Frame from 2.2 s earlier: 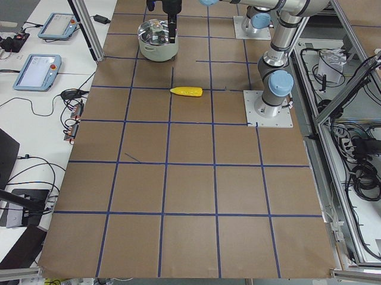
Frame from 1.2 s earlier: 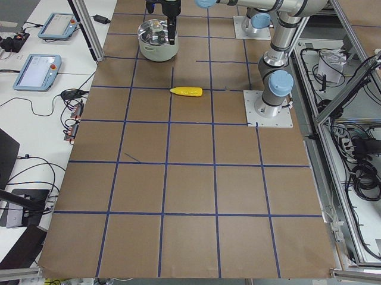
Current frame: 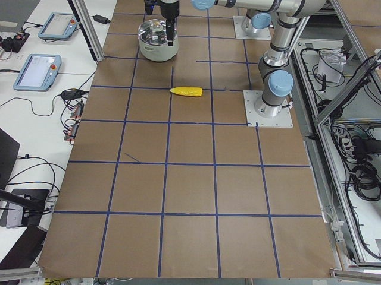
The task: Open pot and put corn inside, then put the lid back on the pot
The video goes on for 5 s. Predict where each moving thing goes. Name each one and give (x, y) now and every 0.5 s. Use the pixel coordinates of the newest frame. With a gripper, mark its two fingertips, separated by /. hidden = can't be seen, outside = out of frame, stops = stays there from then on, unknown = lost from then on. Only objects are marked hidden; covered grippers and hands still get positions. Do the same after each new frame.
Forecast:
glass pot lid: (157, 31) (157, 31) (157, 31) (157, 31) (157, 31) (157, 31) (157, 27) (157, 22) (163, 10) (168, 1) (171, 1)
robot's left gripper: (171, 46)/(172, 34) (171, 46)/(172, 34) (171, 46)/(172, 34) (172, 46)/(172, 34) (172, 46)/(173, 34) (172, 47)/(173, 35) (176, 50)/(177, 38) (180, 67)/(181, 55) (186, 88)/(187, 76) (189, 96)/(190, 85) (190, 96)/(191, 88)
robot's right gripper: outside (170, 7)/outside (162, 19)/(162, 11) (159, 29)/(159, 21) (157, 31)/(158, 23) (157, 32)/(158, 27) (157, 29)/(157, 24) (157, 17)/(158, 12) (161, 1)/outside outside outside

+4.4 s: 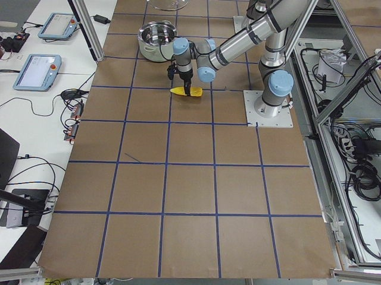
yellow corn cob: (187, 91) (186, 91) (184, 91) (170, 72) (160, 47) (157, 36) (155, 27) (156, 32) (156, 38) (157, 43) (157, 43)
robot's left gripper: (189, 95)/(189, 84) (191, 96)/(191, 88) (188, 94)/(188, 90) (173, 80)/(174, 77) (164, 49)/(165, 46) (161, 33)/(161, 30) (158, 31)/(159, 28) (158, 38)/(159, 35) (157, 40)/(159, 31) (155, 35)/(157, 24) (163, 41)/(165, 28)

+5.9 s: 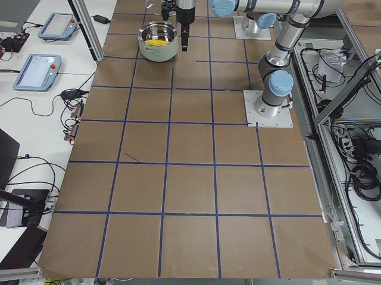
glass pot lid: (164, 5) (161, 13) (158, 21) (155, 29) stops
robot's right gripper: (165, 4)/outside (157, 21)/(158, 16) (155, 28)/(155, 23) (156, 30)/(156, 25) (156, 31)/(156, 26) (156, 31)/(156, 26) (156, 31)/(156, 26) (157, 31)/(157, 26) (157, 31)/(157, 26) (157, 31)/(157, 22) (157, 23)/(157, 14)

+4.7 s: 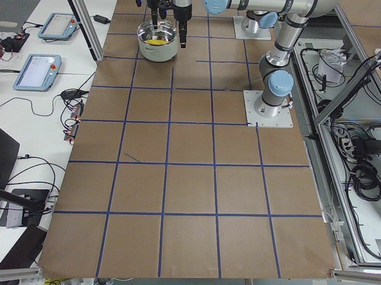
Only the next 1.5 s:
robot's right gripper: (157, 30)/(157, 21) (158, 16)/(159, 6) outside outside

